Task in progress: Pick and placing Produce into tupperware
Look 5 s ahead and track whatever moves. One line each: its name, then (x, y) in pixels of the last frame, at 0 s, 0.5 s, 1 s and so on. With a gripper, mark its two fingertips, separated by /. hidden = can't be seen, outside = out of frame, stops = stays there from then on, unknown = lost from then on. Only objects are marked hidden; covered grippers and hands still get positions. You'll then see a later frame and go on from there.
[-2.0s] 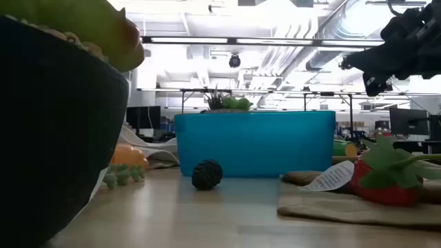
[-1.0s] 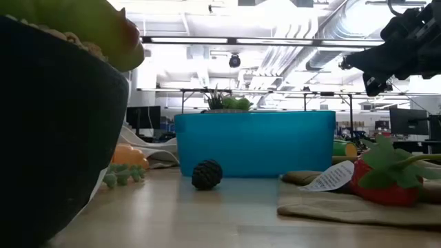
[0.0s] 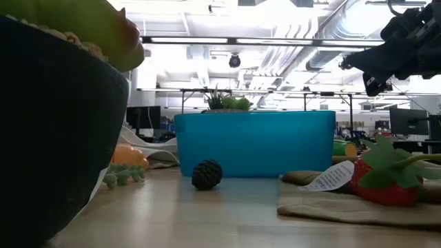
robot's left gripper: (117, 54)/(114, 48) (116, 56)/(115, 47) (117, 57)/(116, 48) (119, 58)/(118, 49) (117, 51)/(116, 41) (114, 48)/(112, 38) (114, 49)/(112, 39) (114, 54)/(113, 44) stops
robot's right gripper: (346, 63)/(346, 63) (346, 56)/(346, 56) (344, 24)/(344, 24) (328, 34)/(329, 35) (305, 51)/(318, 59) (307, 92)/(322, 95) (311, 118)/(325, 120) (313, 135)/(329, 137) (311, 144)/(326, 146) (308, 149)/(323, 151) (306, 150)/(322, 153)

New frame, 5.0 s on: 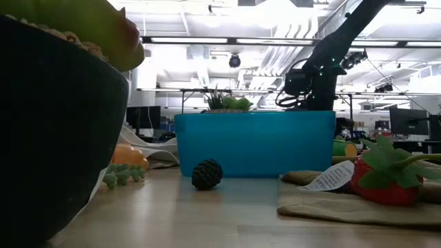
brown kiwi: hidden hidden hidden hidden hidden (287, 89) (266, 60) (248, 30) (232, 1) (240, 4) (233, 49)
robot's left gripper: (115, 55)/(114, 45) (115, 55)/(114, 45) (115, 55)/(114, 45) (115, 55)/(114, 45) (115, 55)/(114, 45) (115, 55)/(114, 45) (115, 55)/(114, 45) (115, 55)/(114, 45) (112, 50)/(110, 39) (112, 50)/(110, 39) (109, 46)/(107, 35)
robot's right gripper: (306, 150)/(322, 153) (312, 154)/(330, 155) (313, 155)/(329, 156) (314, 155)/(328, 156) (302, 131)/(315, 134) (280, 93)/(291, 98) (256, 55)/(264, 66) (234, 20)/(239, 37) outside/(227, 9) outside/(238, 13) (222, 44)/(230, 62)

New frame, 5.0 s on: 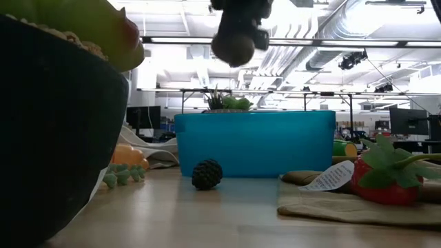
brown kiwi: (233, 49) (238, 93) (238, 116) (240, 118) (240, 121) hidden hidden hidden hidden hidden hidden
robot's right gripper: (222, 44)/(230, 62) (227, 94)/(234, 106) (227, 119)/(236, 126) (230, 121)/(241, 127) (233, 124)/(243, 130) (233, 132)/(242, 136) (234, 135)/(245, 141) (228, 119)/(241, 127) (212, 71)/(226, 82) (224, 43)/(236, 54) (249, 24)/(260, 32)

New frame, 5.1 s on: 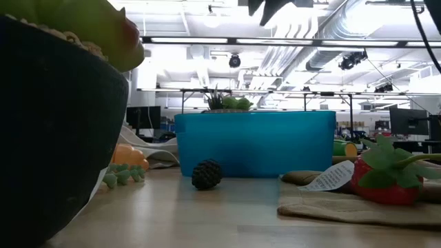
robot's right gripper: (252, 18)/(264, 26) (291, 18)/(303, 23) (331, 68)/(350, 77) (330, 90)/(353, 101) (324, 119)/(343, 121) (323, 140)/(342, 140) (319, 147)/(339, 148) (318, 147)/(338, 149) (318, 152)/(338, 152) (324, 152)/(340, 152) (324, 150)/(339, 150)

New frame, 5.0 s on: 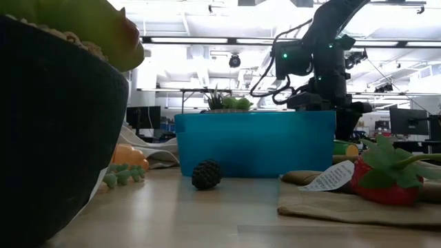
green toy vegetable with yellow end: (342, 150) (321, 114) (300, 79) (267, 23) (256, 38) (258, 43) (260, 48) (261, 68) (266, 94) (273, 101) (278, 109)
robot's left gripper: (104, 40)/(101, 29) (104, 40)/(101, 29) (104, 40)/(101, 29) (104, 39)/(101, 28) outside outside outside outside outside outside outside
robot's right gripper: (324, 150)/(339, 150) (313, 111)/(327, 117) (292, 68)/(303, 82) (264, 9)/(270, 33) (252, 23)/(259, 49) (250, 41)/(258, 65) (253, 35)/(262, 57) (252, 57)/(262, 73) (265, 88)/(275, 99) (267, 96)/(280, 104) (268, 102)/(281, 109)

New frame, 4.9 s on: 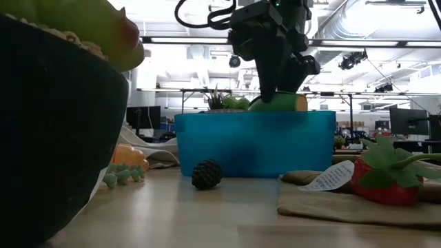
robot's left gripper: outside outside outside outside outside outside (81, 88)/(89, 84) (105, 95)/(116, 91) (97, 114)/(117, 110) (93, 133)/(113, 133) (97, 140)/(114, 141)
robot's right gripper: (268, 102)/(281, 110) (267, 101)/(283, 110) (248, 63)/(263, 76) (280, 33)/(292, 43) (297, 62)/(311, 75) (301, 68)/(309, 79) (300, 62)/(303, 73) (301, 63)/(303, 73) stops

